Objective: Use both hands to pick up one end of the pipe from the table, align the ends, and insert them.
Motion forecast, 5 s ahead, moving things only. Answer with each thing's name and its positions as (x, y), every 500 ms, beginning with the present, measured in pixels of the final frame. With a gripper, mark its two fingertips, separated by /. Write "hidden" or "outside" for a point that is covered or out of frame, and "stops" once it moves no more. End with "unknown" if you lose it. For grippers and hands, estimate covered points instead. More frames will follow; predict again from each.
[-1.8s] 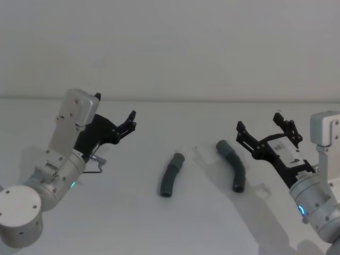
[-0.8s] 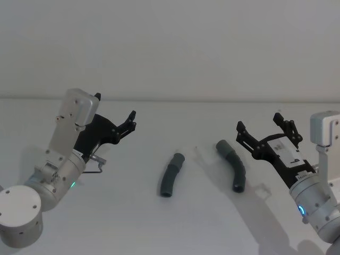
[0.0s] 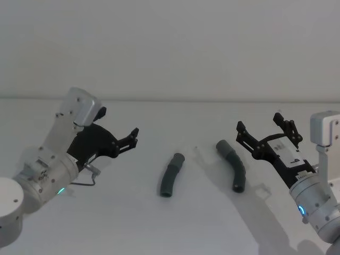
robot's left gripper: (105, 108)/(136, 129) (118, 125)/(145, 149) (140, 137)/(163, 160) (155, 135)/(177, 158) (160, 137)/(182, 159) (162, 141)/(185, 163) (164, 147)/(186, 169) (167, 150)/(189, 172) (167, 154)/(189, 176) (167, 157)/(186, 175) (168, 159)/(184, 173)

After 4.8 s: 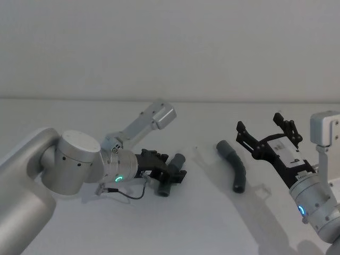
robot's right gripper: (240, 124)/(275, 115) (239, 125)/(274, 116) (230, 136)/(264, 125) (223, 152)/(254, 140) (226, 158)/(255, 146) (224, 162)/(252, 150) (220, 163)/(247, 151) (217, 165)/(244, 153) (219, 164)/(238, 156) (225, 162)/(232, 159) (225, 162)/(232, 158)

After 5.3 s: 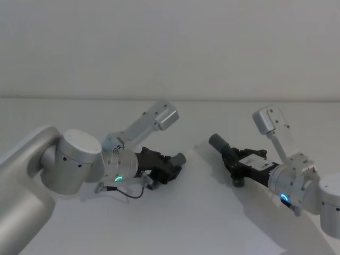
gray hose with white connector: (166, 169) (163, 151) (161, 147) (158, 148) (159, 152) (161, 153) (162, 154) (161, 153) (161, 156) stops
gray corrugated hose: (230, 158) (230, 145) (239, 154) (243, 162) (240, 165) (237, 166) (236, 167) (236, 166) (234, 162) stops
robot's left gripper: (171, 160)/(179, 168) (171, 142)/(178, 152) (172, 137)/(178, 148) (169, 139)/(173, 151) (172, 144)/(174, 156) (177, 146)/(178, 160) (178, 147)/(180, 160) (177, 146)/(179, 159) (178, 149)/(179, 162) stops
robot's right gripper: (224, 155)/(231, 151) (223, 142)/(231, 137) (231, 152)/(236, 145) (235, 162)/(239, 154) (232, 165)/(236, 156) (228, 166)/(231, 156) (227, 168)/(230, 158) (227, 168)/(230, 159) (225, 162)/(229, 153) stops

